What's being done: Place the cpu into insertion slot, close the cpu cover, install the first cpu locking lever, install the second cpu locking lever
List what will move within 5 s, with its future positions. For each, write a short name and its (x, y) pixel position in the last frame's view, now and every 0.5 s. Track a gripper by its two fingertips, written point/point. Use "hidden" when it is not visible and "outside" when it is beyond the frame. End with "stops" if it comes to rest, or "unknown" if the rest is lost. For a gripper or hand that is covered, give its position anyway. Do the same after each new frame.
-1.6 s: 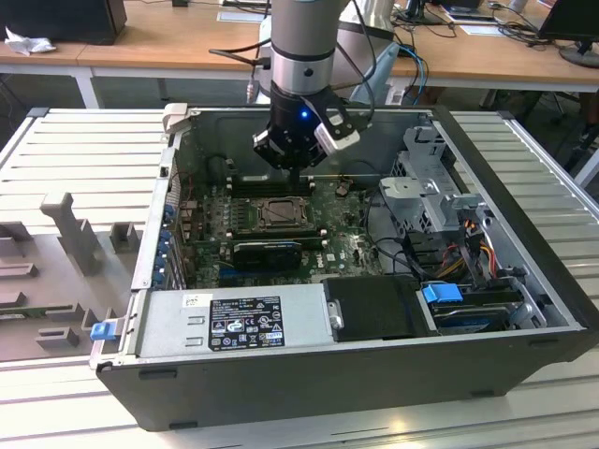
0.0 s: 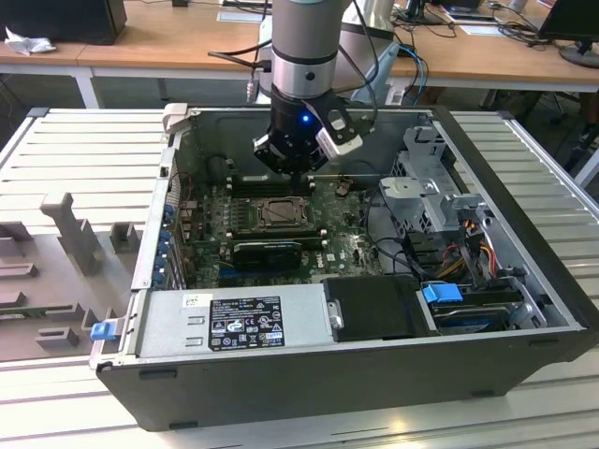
gripper: (294, 190)/(294, 190) (295, 193)/(294, 193) (295, 196)/(294, 196) (295, 199)/(294, 199) (295, 201)/(294, 201) (295, 208)/(294, 208) (293, 215)/(293, 215) (280, 216)/(280, 216) (275, 218)/(274, 218) (271, 221)/(271, 221) (269, 222)/(268, 222)

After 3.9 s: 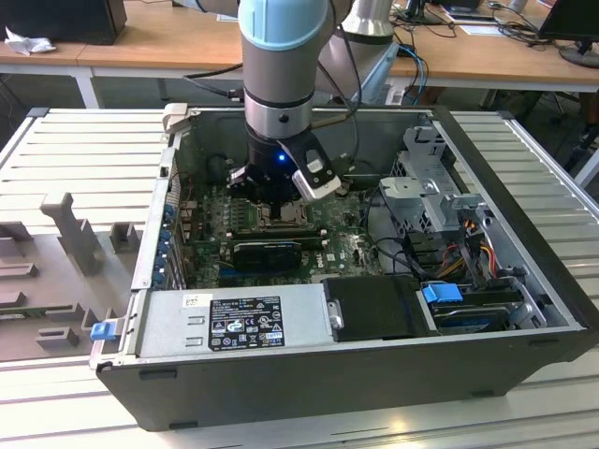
gripper: (275, 217)/(275, 217) (272, 220)/(271, 220) (269, 223)/(269, 223) (266, 222)/(266, 222) (262, 227)/(262, 227) (260, 229)/(259, 229) (257, 227)/(257, 227) (257, 227)/(257, 227) (257, 228)/(257, 228) (254, 228)/(254, 228) (254, 221)/(254, 221)

